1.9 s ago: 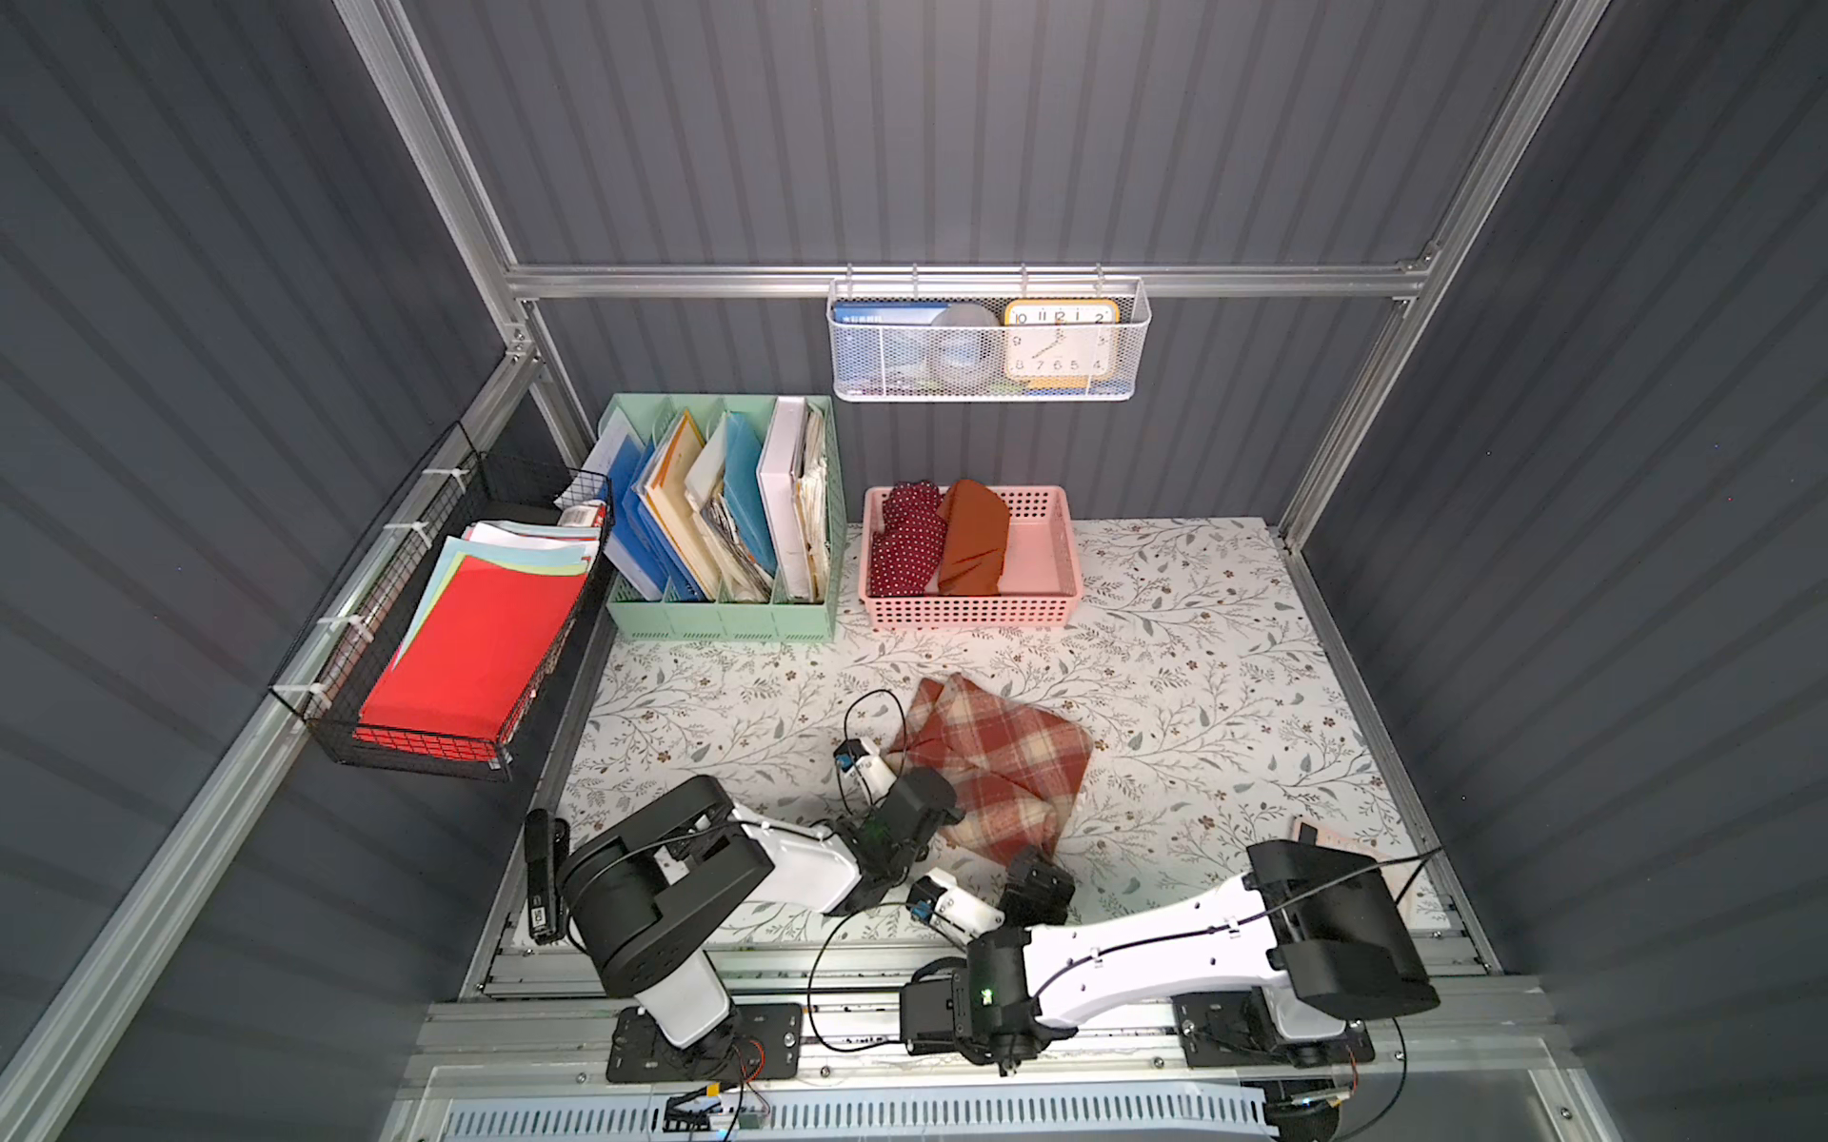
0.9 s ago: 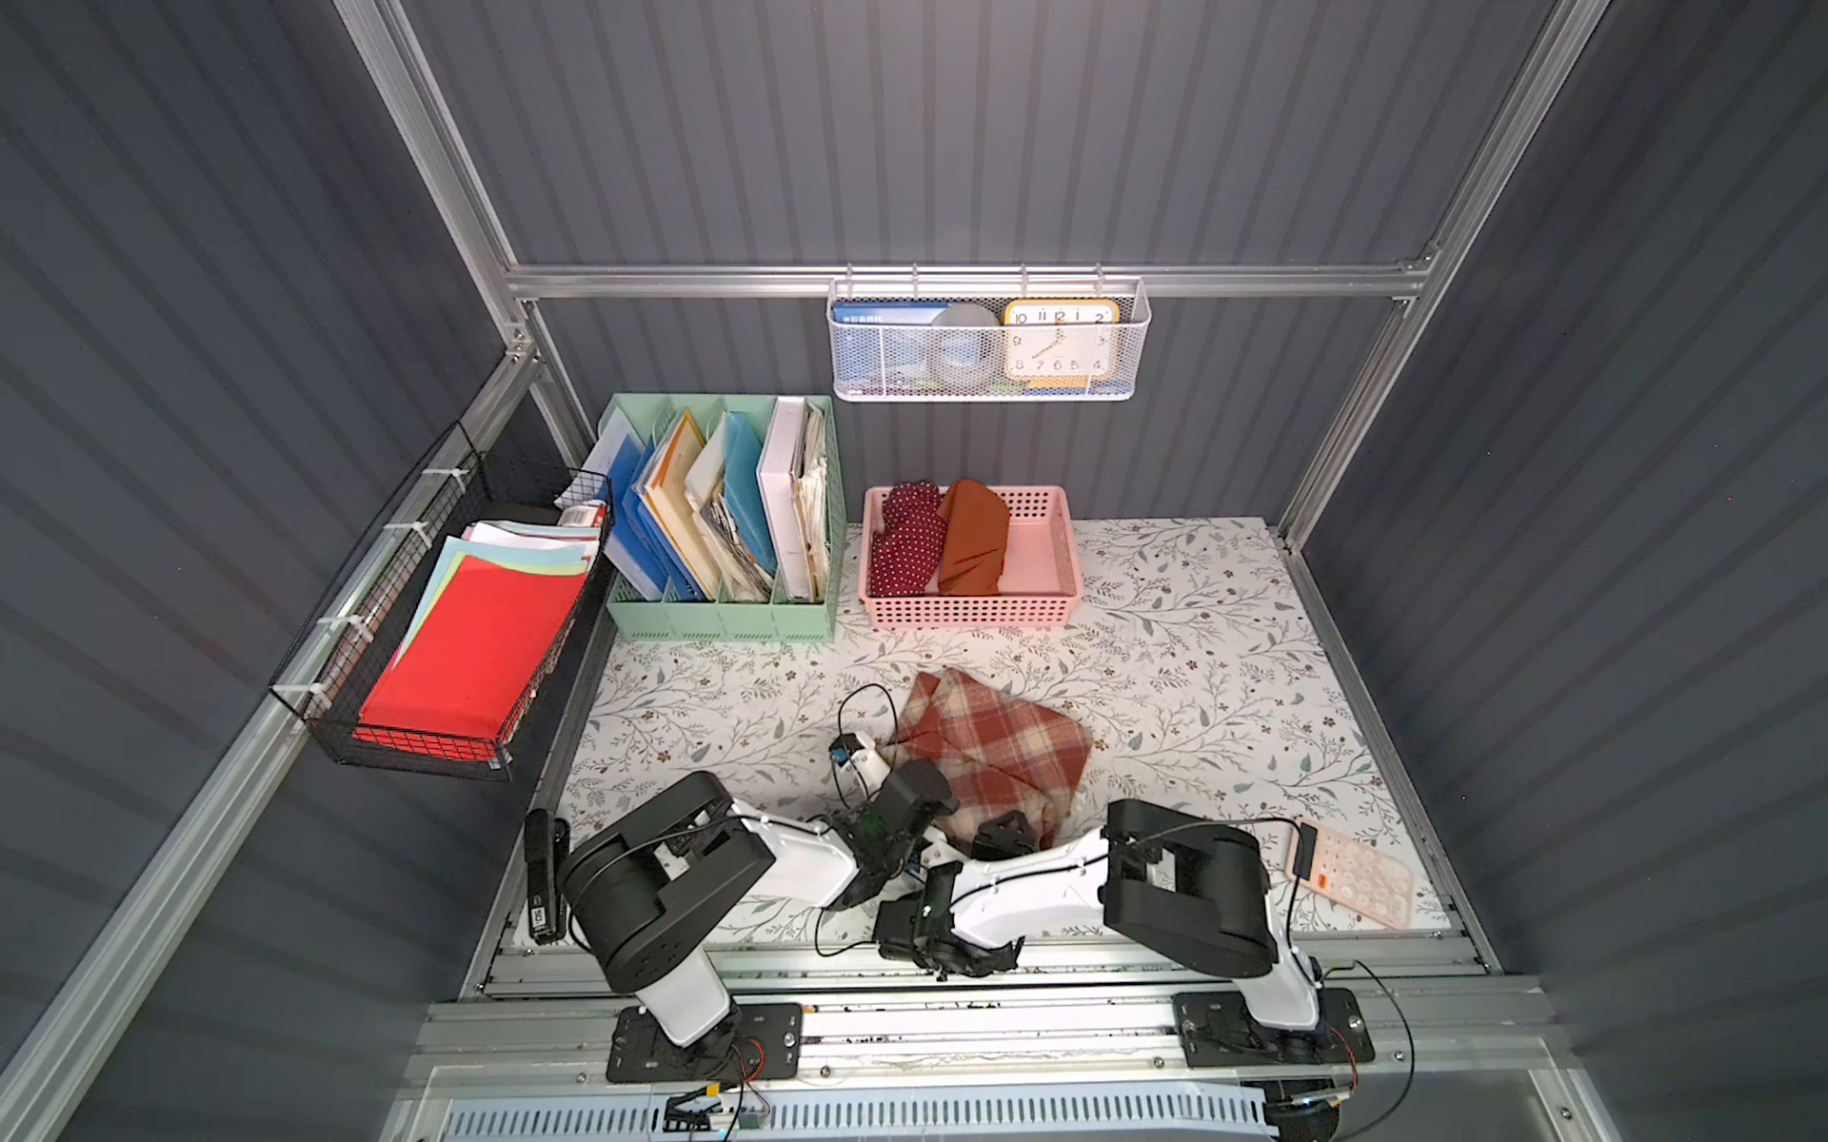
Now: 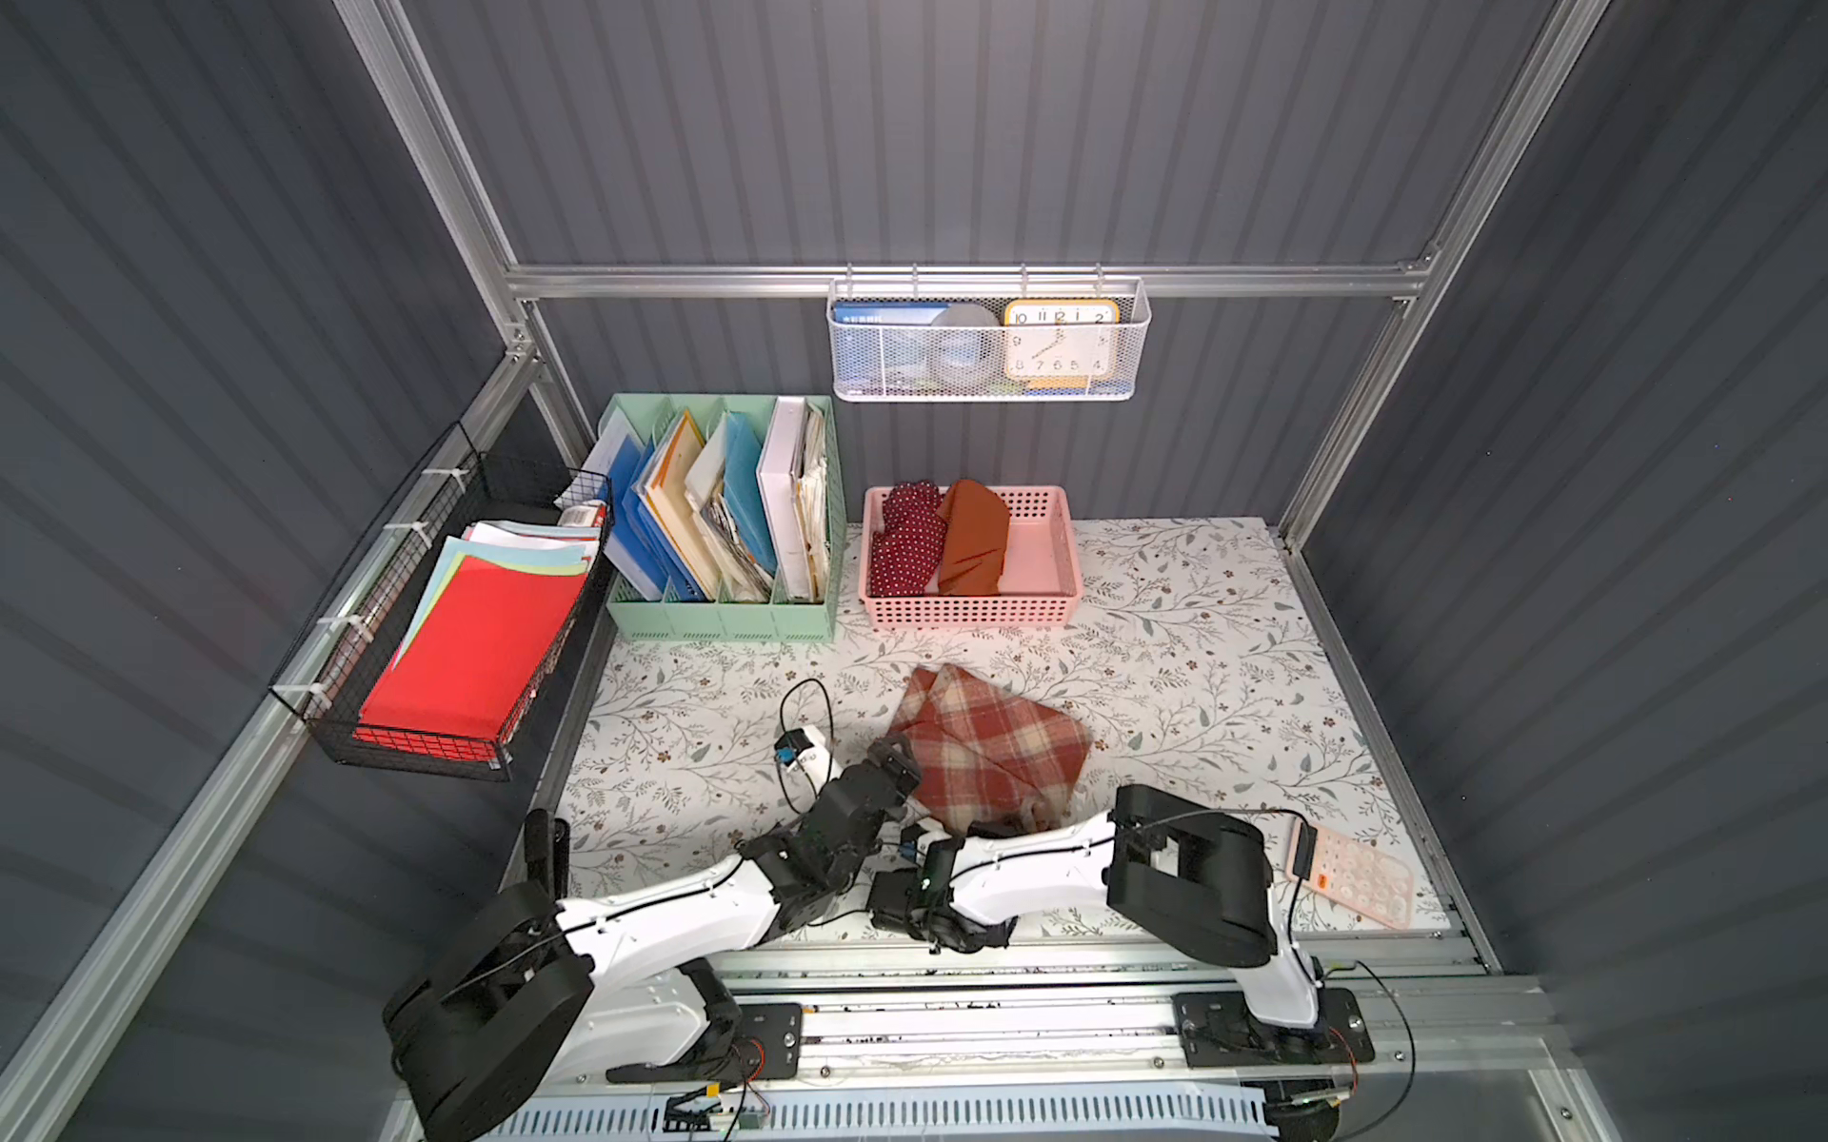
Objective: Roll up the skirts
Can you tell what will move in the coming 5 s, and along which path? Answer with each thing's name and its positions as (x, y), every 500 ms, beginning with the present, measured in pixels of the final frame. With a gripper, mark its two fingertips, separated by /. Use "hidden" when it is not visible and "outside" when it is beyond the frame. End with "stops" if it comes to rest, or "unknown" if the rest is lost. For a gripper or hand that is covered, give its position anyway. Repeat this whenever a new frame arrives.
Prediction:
red plaid skirt: (985, 751) (983, 751) (943, 794) (951, 800) (959, 806) (965, 811) (961, 811) (961, 809) (961, 808) (954, 811) (944, 815)
robot's left gripper: (865, 777)/(904, 737) (790, 740)/(834, 693) (764, 763)/(808, 716) (791, 795)/(832, 753) (845, 774)/(886, 736) (893, 769)/(937, 737) (894, 782)/(939, 752) (894, 783)/(942, 756) (947, 761)/(950, 759) (885, 795)/(889, 792) (894, 808)/(898, 804)
robot's right gripper: (1013, 840)/(1015, 823) (1012, 845)/(1014, 828) (968, 906)/(976, 888) (959, 879)/(967, 874) (976, 874)/(990, 865) (976, 878)/(986, 874) (976, 877)/(990, 873) (976, 878)/(990, 874) (976, 873)/(991, 870) (963, 853)/(980, 849) (981, 834)/(1015, 825)

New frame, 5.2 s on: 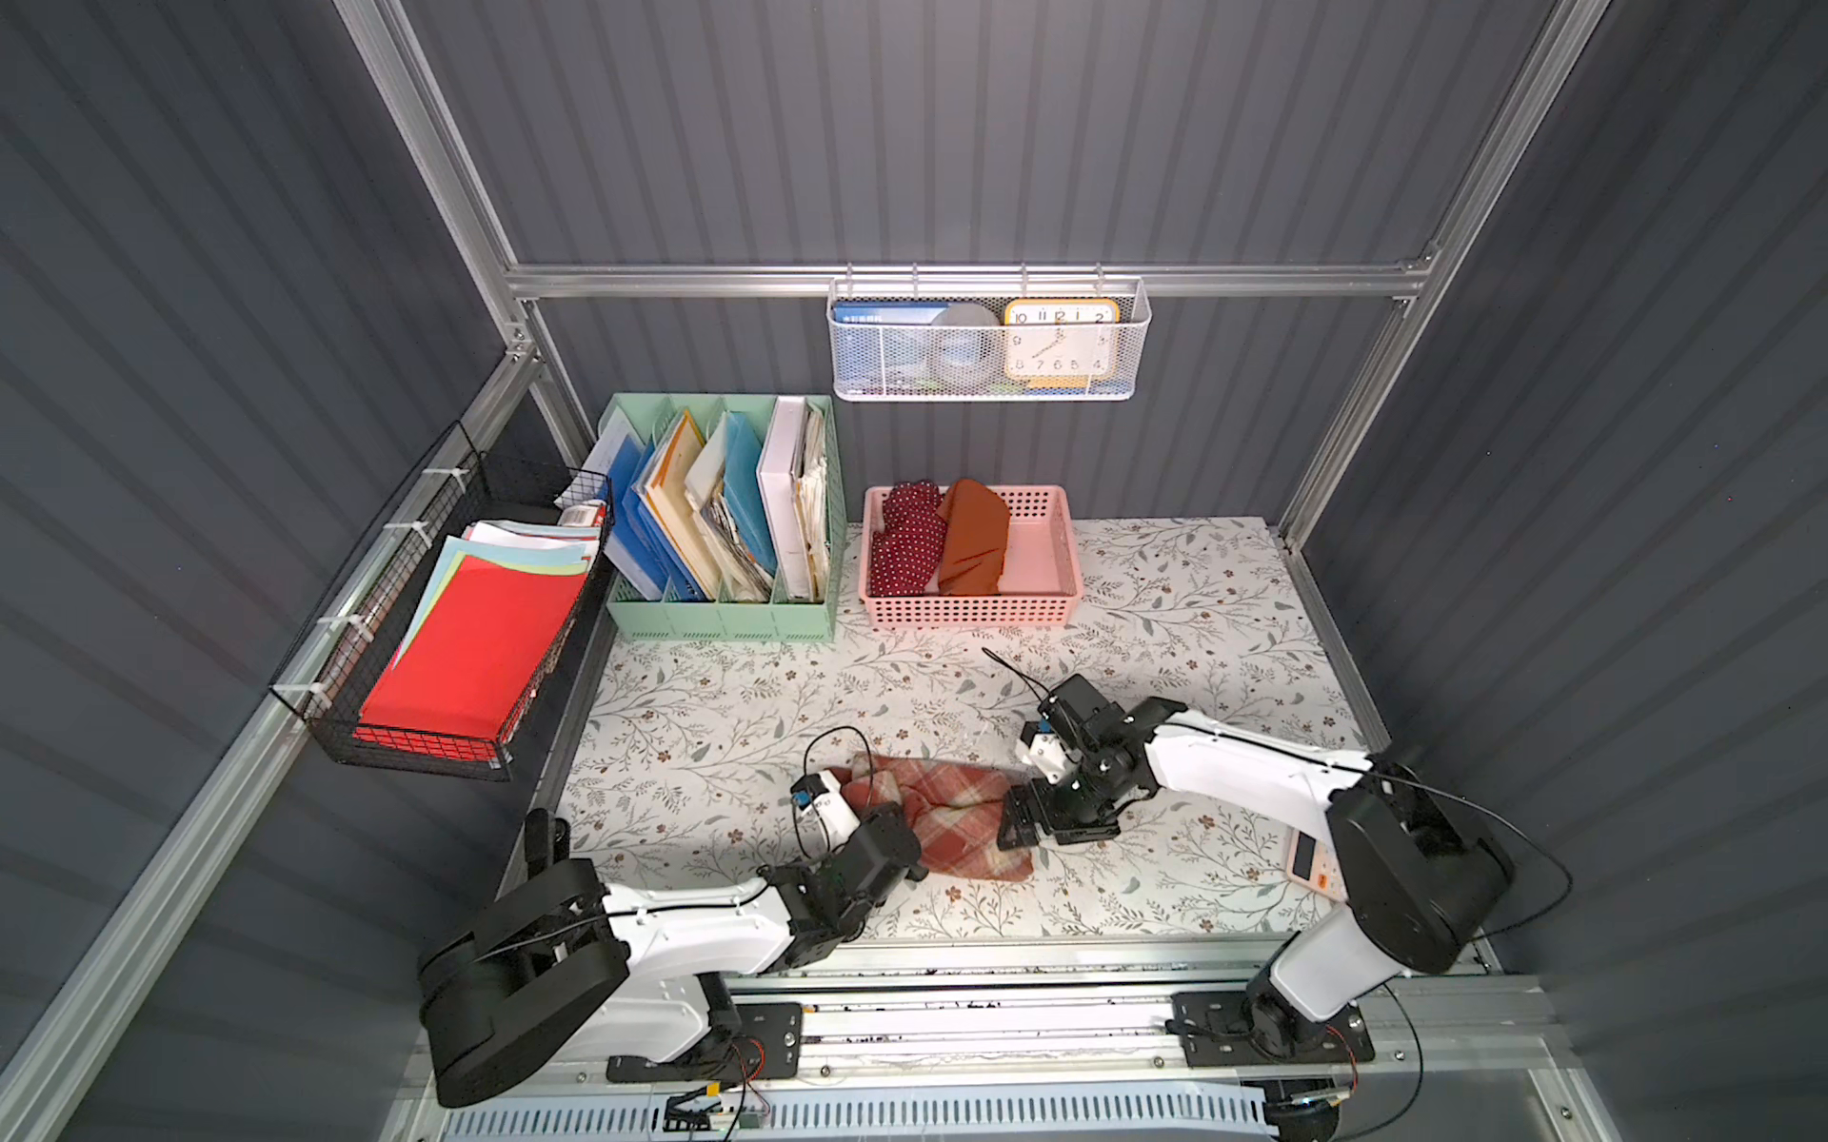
red plaid skirt: (940, 817) (940, 820) (940, 822) (940, 822) (940, 820) (935, 819) (933, 813) (923, 799) (900, 786) (903, 781) (911, 777)
robot's left gripper: (892, 813)/(896, 810) (892, 816)/(897, 813) (895, 814)/(900, 811) (895, 813)/(900, 810) (894, 811)/(898, 807) (891, 808)/(896, 805) (820, 785)/(870, 743) (753, 734)/(812, 691) (807, 806)/(859, 767) (852, 803)/(893, 767) (909, 780)/(927, 762)
robot's right gripper: (1005, 844)/(1059, 836) (1012, 875)/(1072, 822) (989, 953)/(1010, 885) (986, 901)/(994, 840) (983, 878)/(986, 840) (977, 881)/(979, 866) (974, 882)/(979, 866) (944, 872)/(954, 863) (914, 853)/(920, 854) stops

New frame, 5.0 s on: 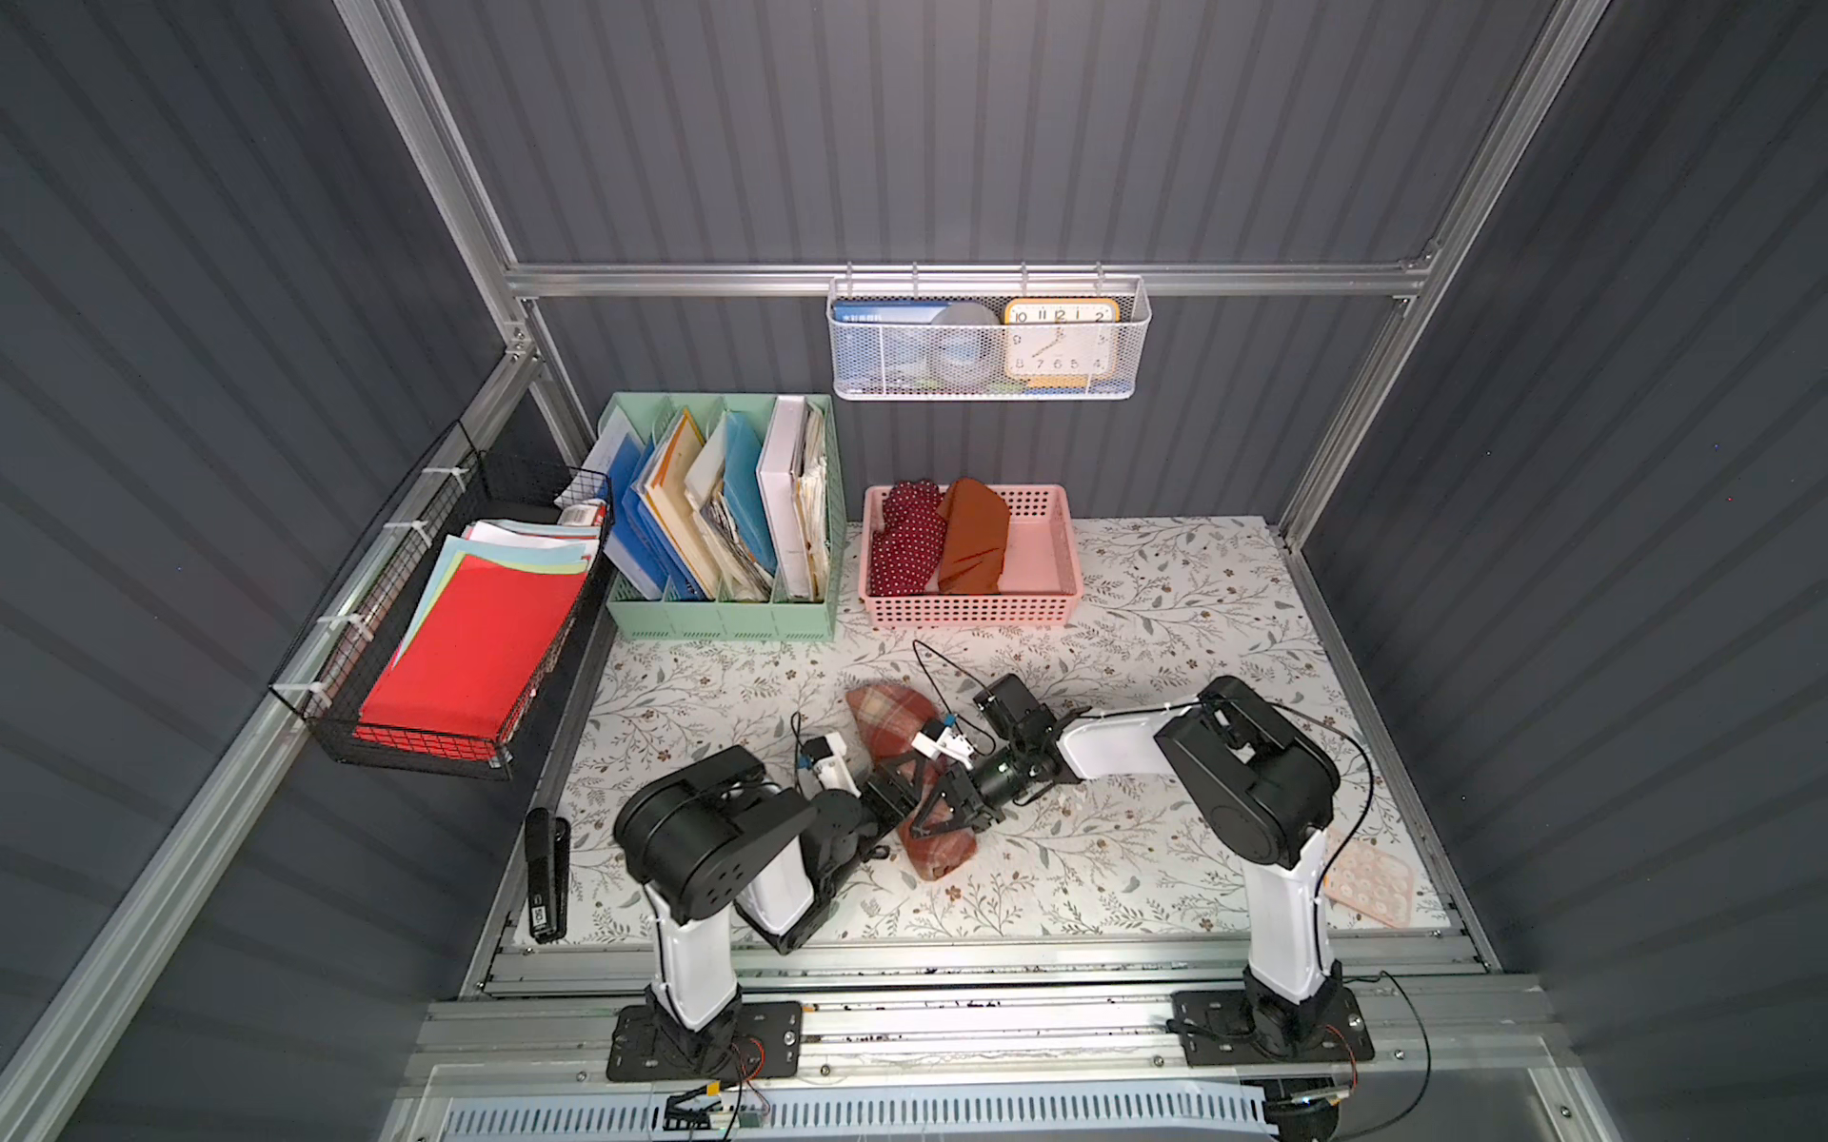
red plaid skirt: (911, 777) (932, 775) (953, 774) (1018, 670) (1094, 540) (1080, 518) (1055, 516) (1028, 540) (1029, 566) (1045, 597) (1040, 608)
pink plastic basket: (971, 560) (971, 560) (971, 560) (971, 560) (971, 560) (971, 560) (971, 561) (969, 568) (971, 585) (985, 605) (977, 611)
rust brown skirt: (974, 537) (974, 537) (974, 537) (974, 537) (974, 537) (974, 537) (973, 539) (969, 548) (969, 566) (980, 588) (971, 594)
robot's left gripper: (909, 780)/(927, 762) (937, 771)/(941, 767) (960, 766)/(966, 764) (967, 708)/(973, 706) (1093, 531)/(1099, 532) (1101, 529)/(1106, 531) (1047, 490)/(1051, 491) (1033, 532)/(1038, 532) (1041, 580)/(1047, 580) (1028, 607)/(1065, 611) (1017, 563)/(1069, 577)
robot's right gripper: (918, 843)/(924, 845) (934, 841)/(942, 844) (964, 811)/(996, 821) (1039, 786)/(1085, 793) (1128, 767)/(1182, 788) stops

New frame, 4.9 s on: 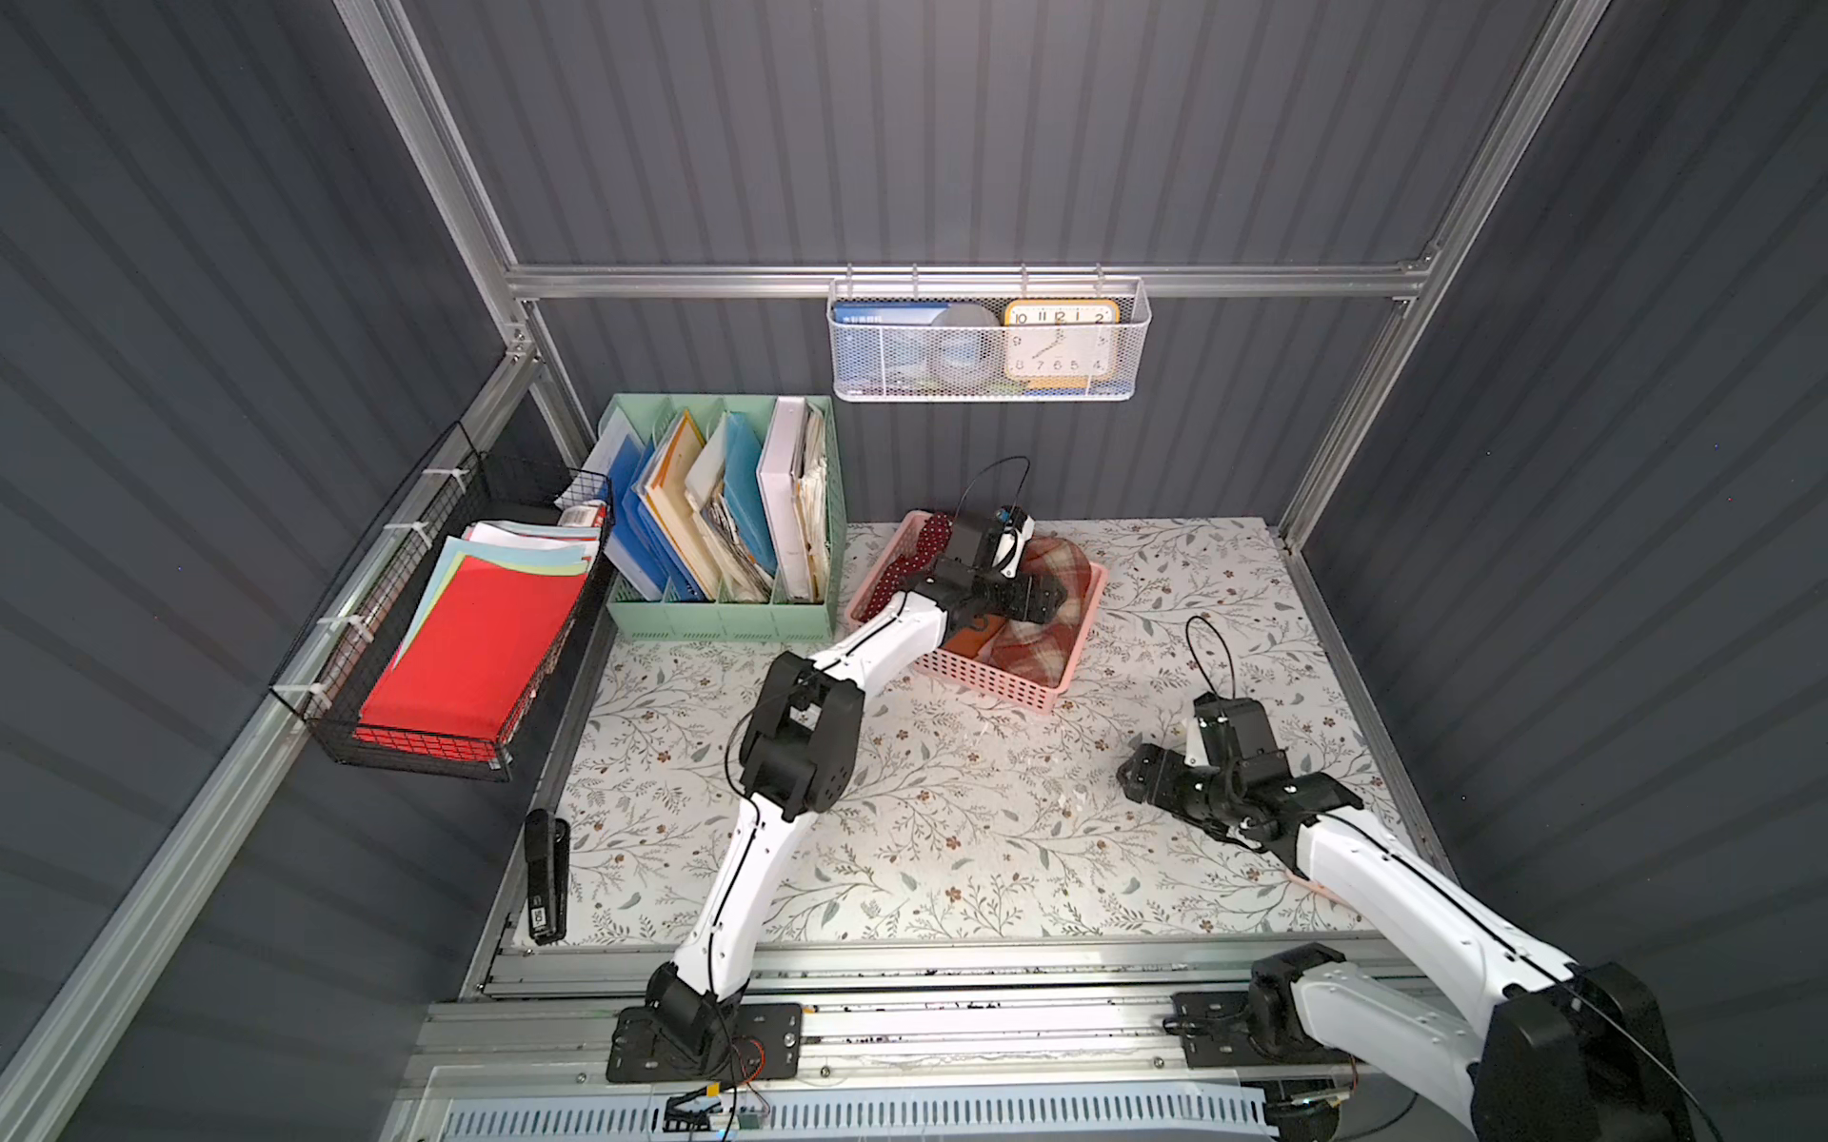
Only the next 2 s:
robot's left gripper: (1015, 580)/(1067, 592) (966, 525)/(1029, 543) (787, 660)/(861, 664) (696, 684)/(767, 662) (692, 652)/(759, 635)
robot's right gripper: (1120, 774)/(1172, 793) (1120, 770)/(1165, 785) (1100, 667)/(1173, 665) (1156, 692)/(1224, 685) (1168, 684)/(1233, 688)

